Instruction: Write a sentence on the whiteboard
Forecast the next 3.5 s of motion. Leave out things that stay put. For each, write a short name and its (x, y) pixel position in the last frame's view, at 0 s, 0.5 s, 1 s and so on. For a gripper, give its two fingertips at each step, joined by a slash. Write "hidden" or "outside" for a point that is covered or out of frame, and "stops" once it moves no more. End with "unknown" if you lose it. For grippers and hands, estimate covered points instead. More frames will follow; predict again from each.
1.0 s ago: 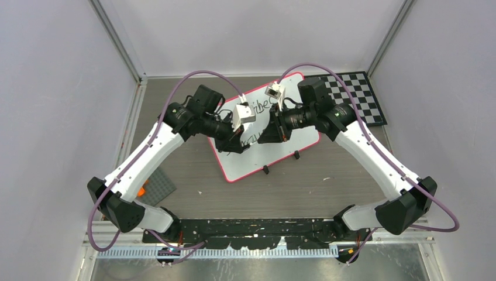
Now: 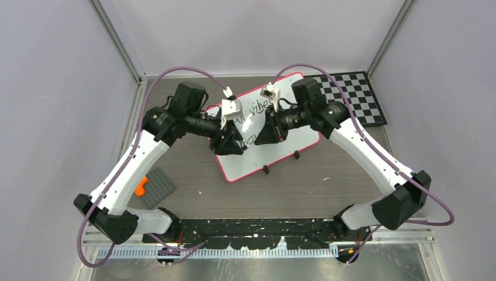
white marker with black cap: (255, 143) (248, 151) (229, 125) (210, 96) (188, 115) (168, 152) (174, 160) (175, 161)
robot's left gripper: (243, 140)/(244, 151) (249, 139)/(250, 150) (250, 149)/(250, 150) (224, 114)/(225, 114) (161, 105)/(162, 105) (168, 157)/(168, 157) (171, 163)/(174, 163) (157, 141)/(176, 145)
robot's right gripper: (255, 143)/(256, 142) (252, 149)/(252, 148) (252, 148)/(252, 146) (261, 103)/(271, 97) (303, 93)/(317, 95) (317, 114)/(333, 117) (318, 115)/(334, 118) (323, 113)/(341, 115)

